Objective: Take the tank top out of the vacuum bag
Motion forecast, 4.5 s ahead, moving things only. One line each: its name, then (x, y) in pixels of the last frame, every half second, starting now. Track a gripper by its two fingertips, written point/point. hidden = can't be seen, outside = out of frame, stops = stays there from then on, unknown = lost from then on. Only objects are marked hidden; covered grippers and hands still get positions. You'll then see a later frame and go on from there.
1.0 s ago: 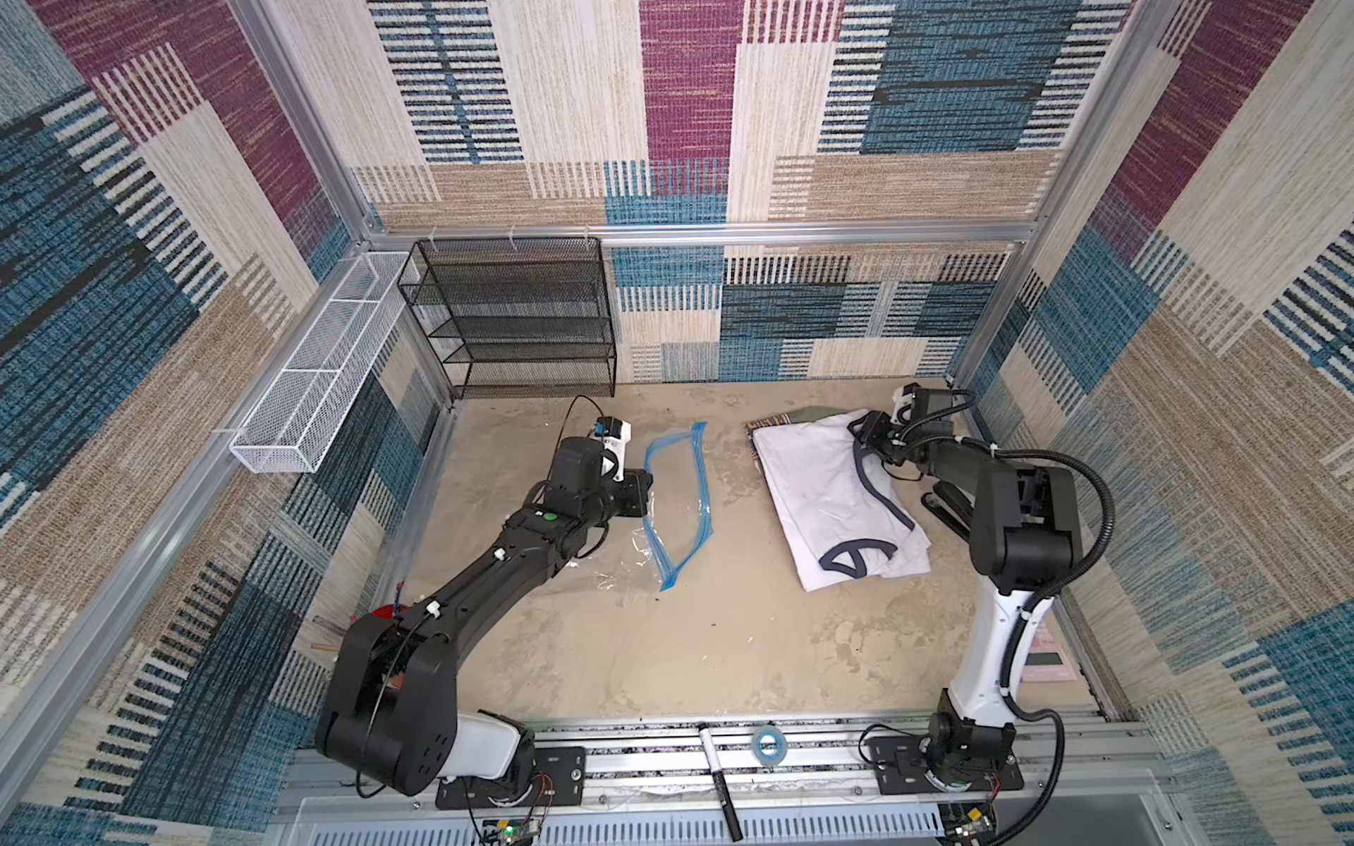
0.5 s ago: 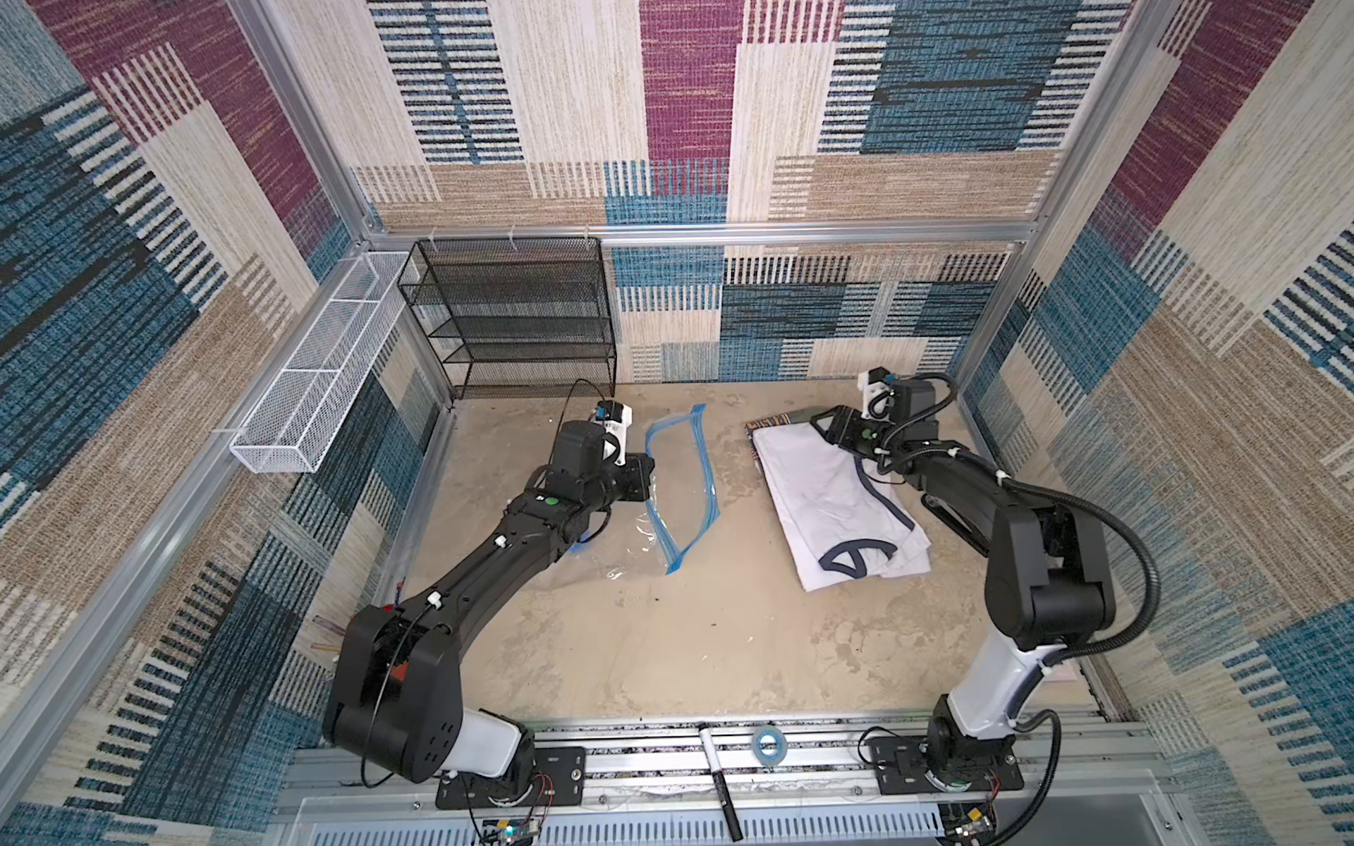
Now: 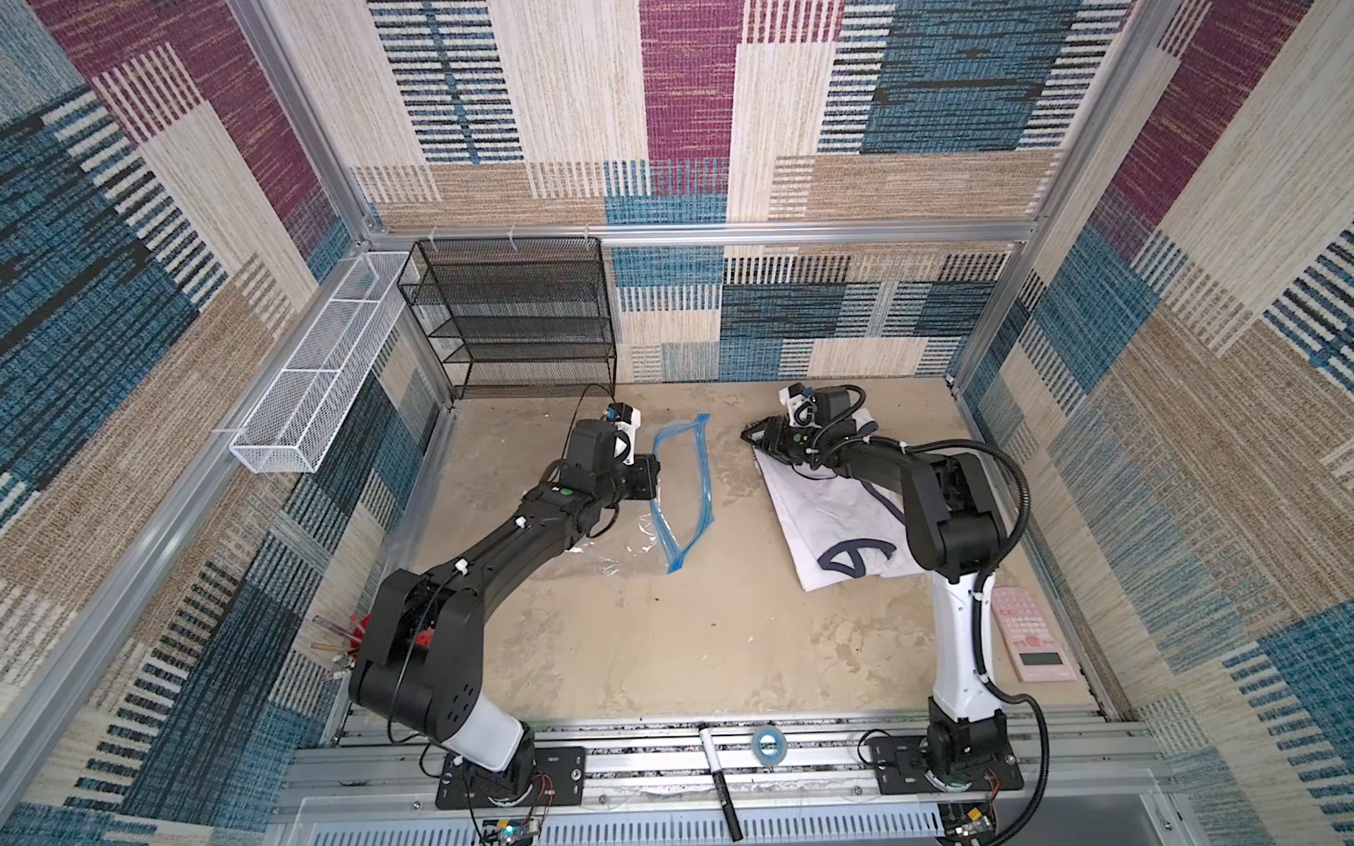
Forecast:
clear vacuum bag with blue zipper: (599, 497) (600, 482) (601, 467) stops
robot's left gripper: (658, 466)/(659, 466) (668, 440)/(669, 440) (686, 432)/(707, 432) (618, 379)/(671, 394) (494, 554)/(555, 541) (507, 533)/(561, 529) (519, 526)/(573, 528) stops
robot's right gripper: (743, 435)/(757, 443) (760, 388)/(789, 397) (803, 445)/(835, 454) (840, 451)/(877, 464) (898, 510)/(948, 524) (885, 519)/(942, 522) (871, 491)/(926, 490) stops

